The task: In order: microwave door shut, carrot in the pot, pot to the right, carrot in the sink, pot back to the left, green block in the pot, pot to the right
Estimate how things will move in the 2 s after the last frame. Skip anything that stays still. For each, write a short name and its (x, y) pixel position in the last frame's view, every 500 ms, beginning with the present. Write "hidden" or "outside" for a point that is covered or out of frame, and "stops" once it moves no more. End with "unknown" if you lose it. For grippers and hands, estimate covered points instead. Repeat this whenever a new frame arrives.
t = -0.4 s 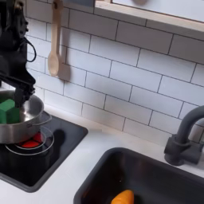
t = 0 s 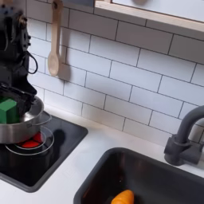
silver metal pot: (10, 117) (10, 117) (15, 120) (27, 128) (40, 136)
green block: (8, 113) (8, 114) (12, 118) (25, 126) (37, 135)
gripper: (8, 101) (12, 108) (14, 114) (28, 121) (41, 135)

